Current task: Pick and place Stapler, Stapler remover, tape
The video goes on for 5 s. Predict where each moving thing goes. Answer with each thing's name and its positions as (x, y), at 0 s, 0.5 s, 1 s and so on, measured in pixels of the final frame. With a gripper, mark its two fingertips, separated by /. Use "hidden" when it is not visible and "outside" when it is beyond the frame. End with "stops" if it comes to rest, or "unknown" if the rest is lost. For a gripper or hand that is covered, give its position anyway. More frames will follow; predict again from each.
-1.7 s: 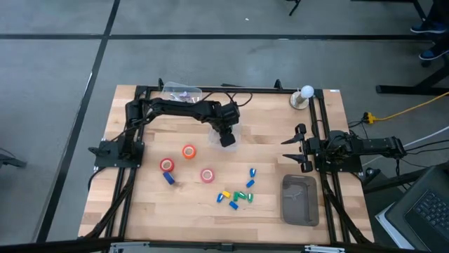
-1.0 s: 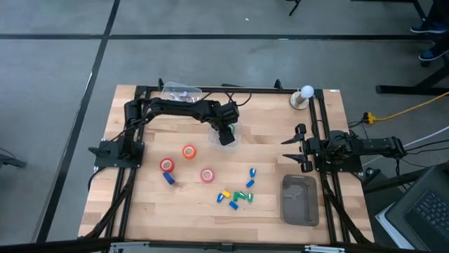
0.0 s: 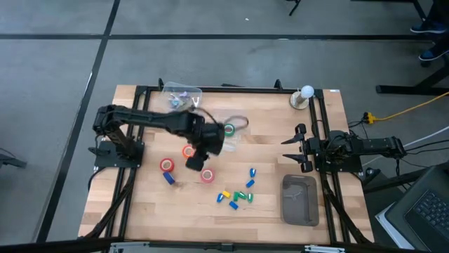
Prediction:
robot's left gripper: (211, 153)/(209, 159) (204, 167)/(200, 172) (209, 170)/(205, 174) (210, 177)/(206, 181) (208, 180)/(204, 184) (209, 178)/(205, 183) (208, 176)/(205, 181) (206, 176)/(204, 181) (205, 179)/(204, 181) (196, 175)/(196, 177) (200, 162)/(200, 164)

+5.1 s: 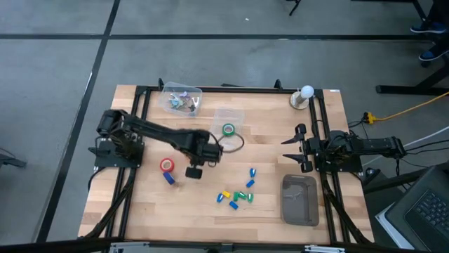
pink tape roll: hidden (224, 132) (236, 121) (232, 125) (230, 128) stops
robot's left gripper: (202, 157)/(201, 159) (227, 137)/(227, 139) (238, 126)/(238, 128) (234, 127)/(235, 129) (232, 130)/(232, 132) (231, 130)/(233, 133) (230, 129)/(232, 133) (231, 127)/(233, 131) (224, 125)/(226, 129) (203, 136)/(203, 141) (197, 142)/(198, 147)

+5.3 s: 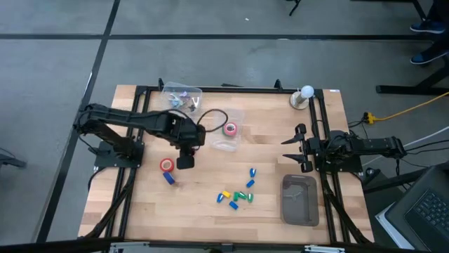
orange tape roll: (189, 152) (189, 152) hidden hidden hidden (212, 134) (222, 118) (227, 112) (236, 111) (241, 117) (231, 124)
robot's left gripper: (194, 147)/(194, 152) (191, 154)/(191, 159) (191, 154)/(192, 159) (191, 157)/(192, 160) (200, 154)/(200, 156) (217, 137)/(217, 139) (226, 122)/(227, 124) (230, 116)/(231, 117) (242, 116)/(243, 117) (245, 122)/(246, 124) (232, 129)/(232, 131)

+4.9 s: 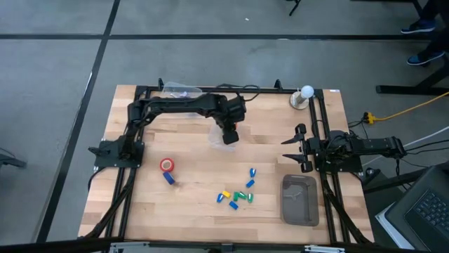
robot's left gripper: (233, 129)/(233, 131) (230, 131)/(230, 133) (230, 130)/(231, 133) (230, 131)/(231, 133) (231, 130)/(231, 131) (231, 130)/(231, 132) (232, 131)/(232, 132) (231, 129)/(232, 132) (231, 125)/(232, 130) (231, 122)/(232, 128) (219, 123)/(220, 128)

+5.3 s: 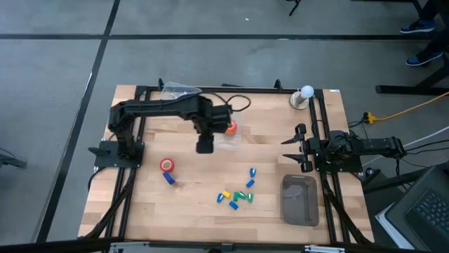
red tape roll: (167, 165) (167, 165) (167, 165) (167, 165) (167, 165) (167, 165) (168, 165) (168, 164) hidden hidden (212, 128)
robot's left gripper: (210, 135)/(210, 140) (185, 155)/(185, 160) (171, 165)/(173, 170) (171, 167)/(174, 171) (169, 167)/(173, 170) (170, 165)/(174, 168) (166, 167)/(170, 170) (171, 166)/(173, 167) (180, 165)/(181, 166) (201, 153)/(202, 154) (214, 132)/(215, 133)

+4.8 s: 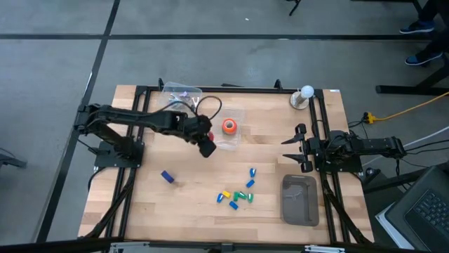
red tape roll: (207, 136) (220, 116) (230, 115) (235, 122) (232, 121) (231, 119) hidden hidden hidden hidden (229, 123)
robot's left gripper: (209, 141)/(210, 142) (223, 120)/(224, 121) (232, 118)/(233, 119) (239, 128)/(240, 129) (234, 124)/(235, 125) stops

